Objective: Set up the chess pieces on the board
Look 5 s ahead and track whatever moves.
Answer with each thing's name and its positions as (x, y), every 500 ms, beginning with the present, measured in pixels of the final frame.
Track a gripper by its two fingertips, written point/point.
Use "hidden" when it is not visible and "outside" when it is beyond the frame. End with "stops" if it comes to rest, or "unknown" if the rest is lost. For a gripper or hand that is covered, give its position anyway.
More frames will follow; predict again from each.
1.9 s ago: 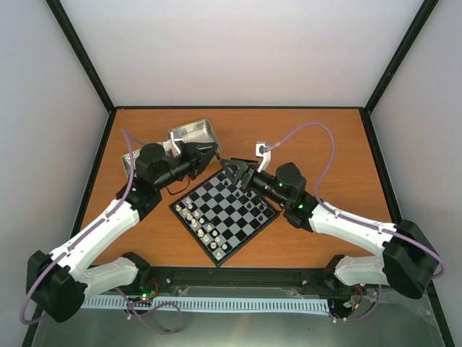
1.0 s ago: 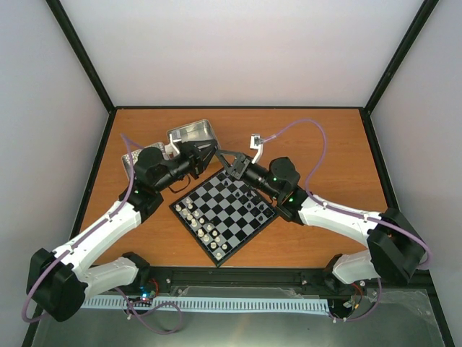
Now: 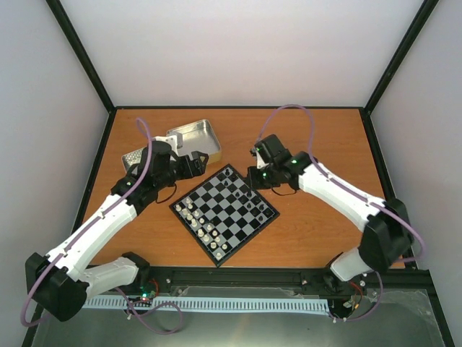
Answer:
robot's left gripper: (181, 163)/(200, 151) (172, 170)/(197, 165) (169, 173)/(193, 168) (168, 173)/(192, 167) (167, 173)/(192, 168) (167, 173)/(192, 168) (167, 173)/(192, 168) (173, 177)/(196, 172) (186, 183)/(199, 181) (171, 165)/(188, 158) (168, 166)/(185, 160)
robot's right gripper: (248, 181)/(250, 181) (246, 180)/(248, 180) (245, 184)/(248, 183) (245, 187)/(248, 186) (245, 189)/(249, 187) (241, 186)/(247, 184) (241, 184)/(247, 182) (242, 168)/(251, 167) (243, 178)/(252, 177) (210, 214)/(217, 210) (210, 217)/(217, 213)

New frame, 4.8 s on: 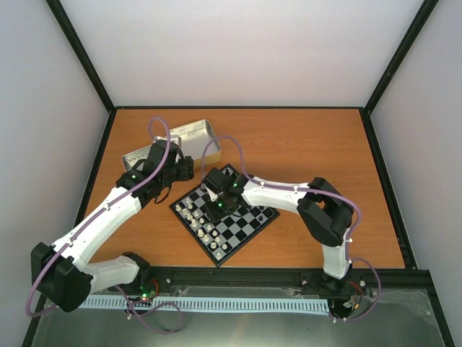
robot's left gripper: (168, 165)/(186, 158) (168, 168)/(185, 161) (168, 168)/(185, 161) (168, 168)/(185, 162) (168, 171)/(185, 164) (168, 171)/(185, 164) (164, 169)/(181, 161) (161, 173)/(179, 164) (195, 187)/(211, 179) (217, 184)/(224, 179) (222, 182)/(225, 178)
robot's right gripper: (209, 216)/(215, 213) (211, 219)/(219, 215) (218, 219)/(225, 216) (217, 216)/(225, 213) (214, 221)/(222, 218) (219, 223)/(225, 219) (219, 221)/(225, 217) (223, 216)/(227, 214) (228, 196)/(232, 194) (227, 186)/(231, 184) (226, 187)/(230, 185)

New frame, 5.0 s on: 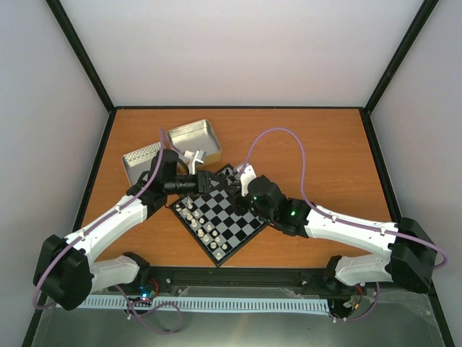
small black chess piece: (227, 187) (224, 175) hidden hidden hidden hidden hidden (239, 181) stops
robot's left gripper: (222, 181)/(224, 178) (220, 176)/(220, 176) (231, 169)/(232, 168) (233, 175)/(234, 175) (236, 176)/(237, 176) (236, 176)/(237, 176) (234, 175)/(238, 175) (219, 158)/(233, 157) (154, 160)/(178, 154) (90, 172)/(107, 164) (82, 174)/(101, 167)
robot's right gripper: (226, 187)/(230, 185) (224, 190)/(237, 184) (264, 180)/(280, 182) (278, 188)/(293, 192) (276, 189)/(291, 194) (276, 190)/(291, 194) (275, 189)/(290, 194) (279, 189)/(294, 194) (304, 175)/(329, 178) (339, 176)/(372, 179) (346, 176)/(379, 179)

